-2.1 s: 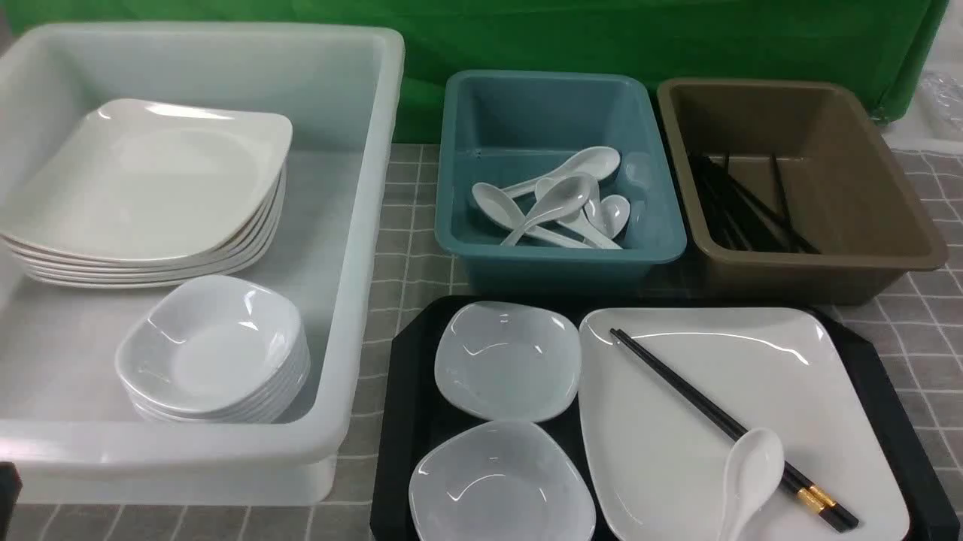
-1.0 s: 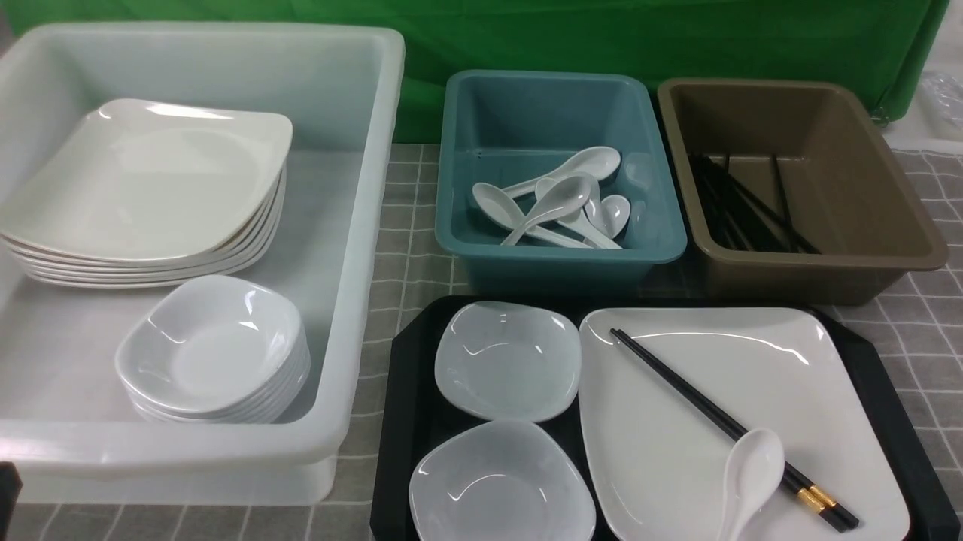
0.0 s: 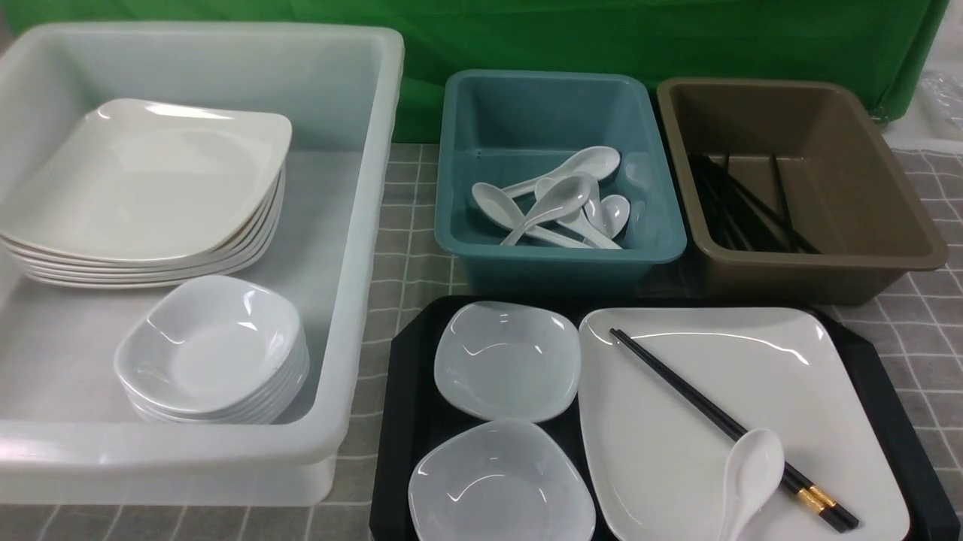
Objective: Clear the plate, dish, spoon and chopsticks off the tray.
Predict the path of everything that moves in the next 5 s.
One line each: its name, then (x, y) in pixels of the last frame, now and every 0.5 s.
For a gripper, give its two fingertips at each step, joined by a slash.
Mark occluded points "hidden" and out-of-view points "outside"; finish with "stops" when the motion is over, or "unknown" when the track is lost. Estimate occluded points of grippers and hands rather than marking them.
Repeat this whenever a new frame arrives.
black chopsticks with gold bands: (734, 430) (734, 430) (734, 430) (734, 430) (734, 430) (736, 428) (741, 425) (783, 341) (816, 163) (806, 104) (793, 151)
robot's left gripper: outside (24, 344)/(25, 344) (278, 387)/(279, 388) (314, 375)/(314, 375) (261, 378)/(262, 378) (262, 383)/(263, 383) (265, 384)/(266, 385) (262, 369)/(263, 370) (203, 207)/(204, 208) (237, 293)/(238, 293) (240, 318)/(241, 319)
robot's right gripper: outside outside outside (849, 489)/(883, 466) (791, 506)/(827, 480) (783, 495)/(814, 470) (795, 491)/(809, 480) (845, 463)/(860, 451) (838, 206)/(857, 204) (782, 171)/(813, 172) (825, 188)/(841, 187)

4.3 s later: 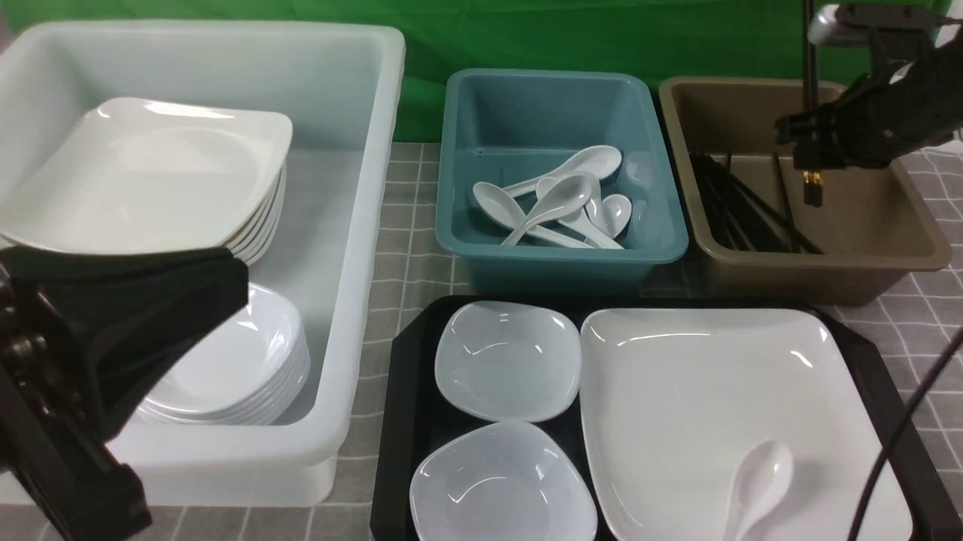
black chopsticks with gold bands: (811, 86) (798, 132) (786, 179) (778, 207) stops
white soup spoon: (755, 493) (750, 490) (744, 487) (736, 486) (726, 488) (698, 430) (646, 285) (607, 171) (615, 182) stops
robot's left gripper: (232, 273)/(233, 274) (237, 298)/(237, 299) (242, 331)/(243, 331) (243, 333)/(244, 334) (244, 335)/(244, 336) (240, 326)/(241, 327) (227, 279)/(228, 280) (231, 291)/(232, 292) (234, 335)/(235, 335) (235, 354)/(236, 355) (235, 358)/(236, 359)
robot's right gripper: (800, 156)/(817, 156) (810, 172)/(834, 171) (804, 463)/(848, 462) (718, 521)/(785, 530) (691, 499)/(731, 498) (703, 453)/(710, 451) (640, 126)/(646, 125) (605, 153)/(648, 148) (713, 287)/(736, 276) outside/(691, 520) outside/(664, 507)

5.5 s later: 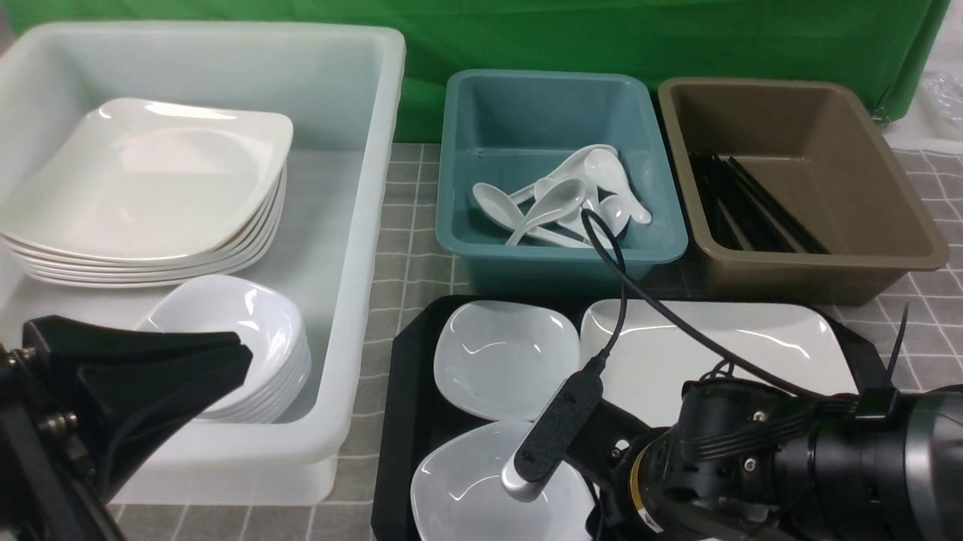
white square plate: (736, 419) (731, 421) (738, 408) (574, 163) (206, 35) (116, 110) (133, 151) (144, 164) (145, 169) stops
robot's left gripper: (235, 358)/(236, 359) (235, 358)/(236, 359) (235, 358)/(236, 359) (83, 327)/(84, 328) outside outside outside outside outside outside outside
robot's right gripper: (616, 538)/(638, 503) (639, 539)/(652, 514) (712, 468)/(718, 459) (610, 258)/(617, 244) (219, 72)/(219, 56) (182, 179)/(180, 169) (185, 208)/(184, 200) (192, 242)/(190, 235) (213, 218)/(207, 184) (210, 225)/(218, 172) (269, 218)/(291, 190)

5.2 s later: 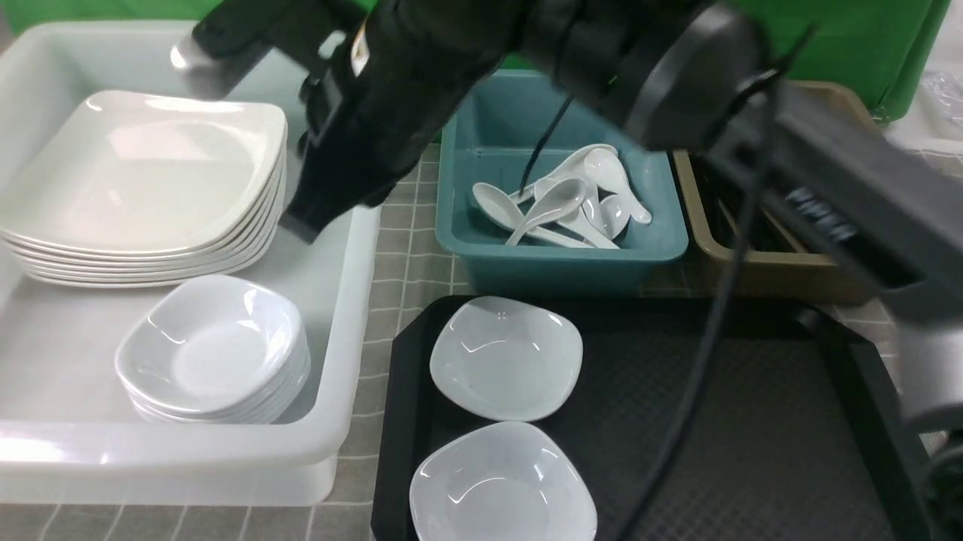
small white dish: (501, 490) (501, 490) (501, 490) (501, 490) (501, 490) (501, 472) (500, 448) (431, 402) (227, 314) (196, 319) (202, 342)
robot's left gripper: outside (170, 465)/(171, 466) (378, 464)/(378, 465) (517, 531)/(521, 538) outside outside outside (465, 408)/(466, 413) (197, 302)/(200, 304) (230, 342)/(231, 344) (240, 335)/(268, 379)
robot's right gripper: (321, 201)/(327, 194) (563, 129)/(566, 127) (936, 374)/(939, 371) outside outside outside outside outside outside outside outside

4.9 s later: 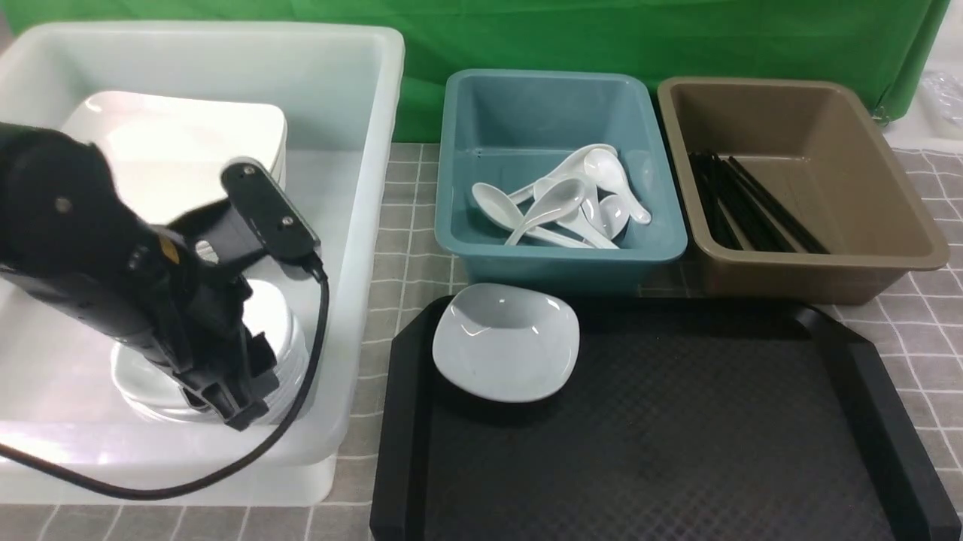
small white dish: (506, 343) (506, 343) (506, 343) (515, 335) (497, 313) (373, 234) (240, 257) (189, 306) (197, 327) (202, 335) (202, 335)
robot's left gripper: (243, 346)/(266, 384) (424, 303)/(425, 306) (571, 356)/(596, 407) (543, 369)/(562, 406) (594, 374)/(596, 377) (559, 302)/(561, 307) (203, 309)/(204, 313) (218, 331)/(226, 351) (204, 292)/(258, 349) (199, 253)/(201, 254) (144, 296)/(146, 297)

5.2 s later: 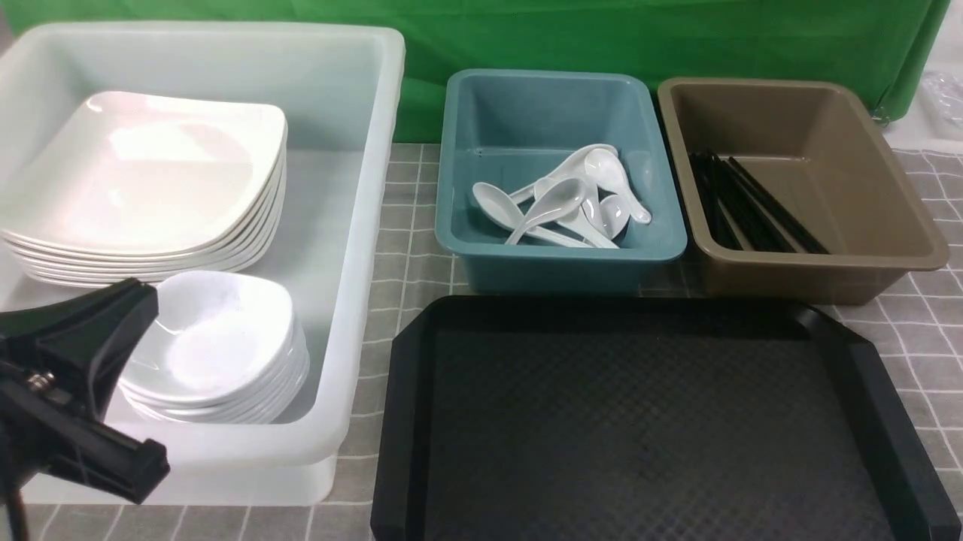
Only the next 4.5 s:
robot's left gripper: (149, 297)/(151, 298) (155, 298)/(157, 300) (155, 300)/(158, 301) (156, 300)/(158, 301) (124, 288)/(127, 289) outside (22, 485)/(25, 486) stops

